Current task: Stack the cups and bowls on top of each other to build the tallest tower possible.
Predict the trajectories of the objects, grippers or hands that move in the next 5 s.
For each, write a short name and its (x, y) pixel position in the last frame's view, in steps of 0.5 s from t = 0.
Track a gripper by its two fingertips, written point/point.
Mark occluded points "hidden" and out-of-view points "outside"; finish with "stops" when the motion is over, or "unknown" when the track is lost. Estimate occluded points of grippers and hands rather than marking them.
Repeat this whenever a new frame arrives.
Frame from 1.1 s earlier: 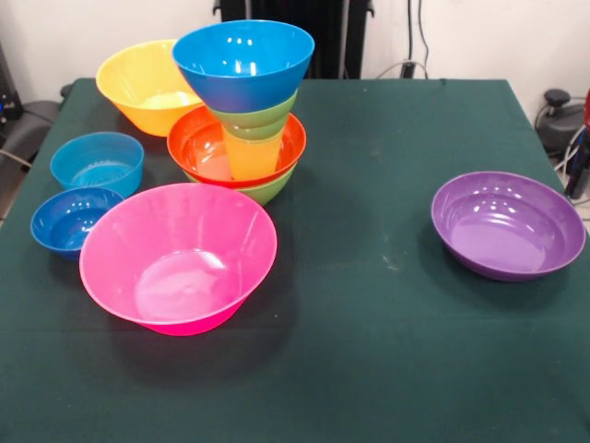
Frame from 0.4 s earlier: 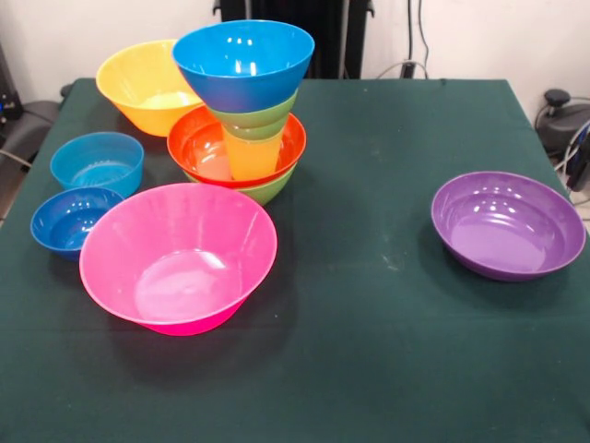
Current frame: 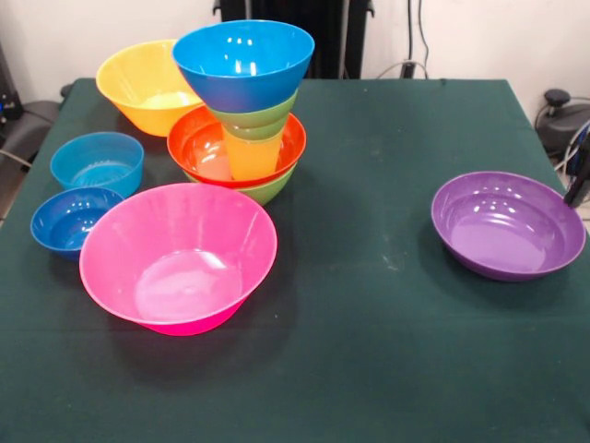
purple bowl: (508, 226) (508, 226) (508, 226) (508, 226) (508, 226) (508, 226) (509, 228) (510, 228) (512, 228) (511, 222) (503, 195)
gripper: outside/(587, 204) (586, 250)/(549, 238) (563, 273)/(528, 259) (579, 276)/(546, 264) (581, 267)/(550, 256) (580, 272)/(548, 261) (580, 272)/(548, 260) (564, 266)/(561, 264) (568, 265)/(564, 264) (576, 249)/(576, 249) (575, 223)/(575, 223)

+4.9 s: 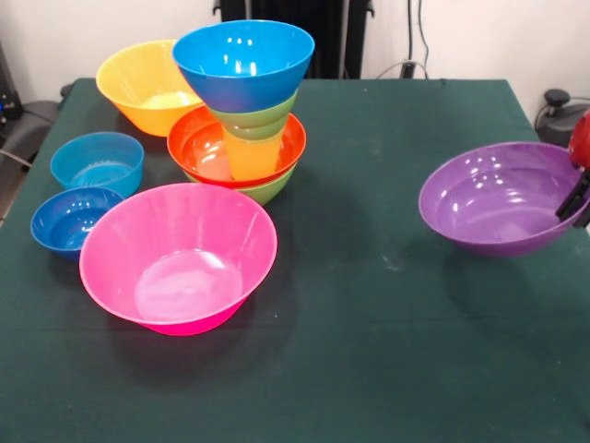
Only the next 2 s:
purple bowl: (505, 198) (485, 162) (458, 96) (437, 4) hidden
gripper: (576, 223)/(576, 223) (559, 183)/(559, 183) (540, 111)/(540, 111) outside outside

